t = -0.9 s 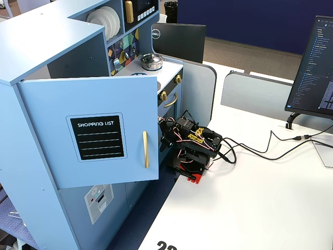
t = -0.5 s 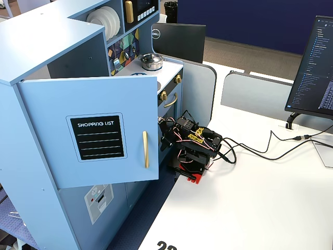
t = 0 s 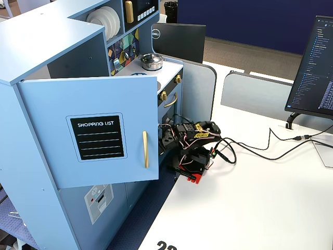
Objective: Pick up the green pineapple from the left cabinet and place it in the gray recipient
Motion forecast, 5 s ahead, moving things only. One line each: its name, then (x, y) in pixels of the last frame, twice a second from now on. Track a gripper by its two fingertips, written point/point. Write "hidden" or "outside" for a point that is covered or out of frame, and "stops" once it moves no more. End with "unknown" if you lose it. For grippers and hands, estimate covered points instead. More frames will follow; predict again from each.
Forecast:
green toy pineapple: hidden hidden hidden hidden hidden hidden (143, 74) (124, 74) hidden hidden hidden
black robot gripper: (155, 157)/(152, 155) (136, 147)/(135, 139) (126, 144)/(124, 131) (119, 144)/(117, 132) (110, 144)/(109, 138) (130, 140)/(129, 133) (141, 79)/(143, 74) (124, 82)/(127, 76) (132, 94)/(135, 85) (144, 118)/(145, 112) (156, 142)/(156, 139)

